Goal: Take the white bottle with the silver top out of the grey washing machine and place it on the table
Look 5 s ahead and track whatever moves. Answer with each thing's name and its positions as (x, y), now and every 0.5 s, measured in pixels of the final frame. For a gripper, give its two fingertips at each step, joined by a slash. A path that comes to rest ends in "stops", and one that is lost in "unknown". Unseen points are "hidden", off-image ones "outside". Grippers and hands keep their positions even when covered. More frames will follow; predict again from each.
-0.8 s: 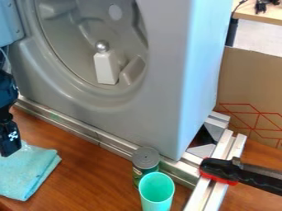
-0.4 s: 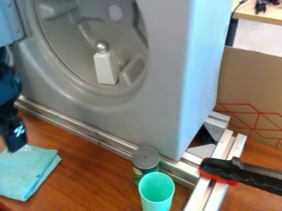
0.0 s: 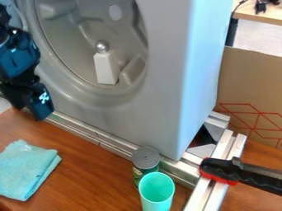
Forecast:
white bottle with silver top: (106, 64) (106, 64) (106, 64) (106, 64) (106, 64) (105, 65) (89, 67) (69, 99) (62, 147) (60, 192) (66, 201)
black robot gripper: (18, 108)/(41, 118) (32, 75)/(57, 83) (62, 56)/(86, 62) (73, 58)/(97, 64) (83, 60)/(108, 65) (90, 64)/(111, 69) (76, 69)/(94, 73) (56, 100)/(73, 106) (48, 150)/(64, 159) (46, 195)/(61, 206) (53, 204)/(68, 209)

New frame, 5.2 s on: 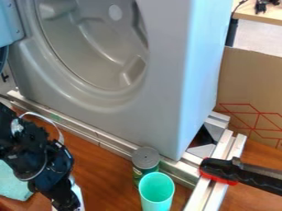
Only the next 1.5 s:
white bottle with silver top: (67, 203) (56, 206) stops
black robot gripper: (55, 205)/(69, 209) (35, 194)/(59, 206) (41, 164)/(65, 178) (68, 137)/(91, 156)

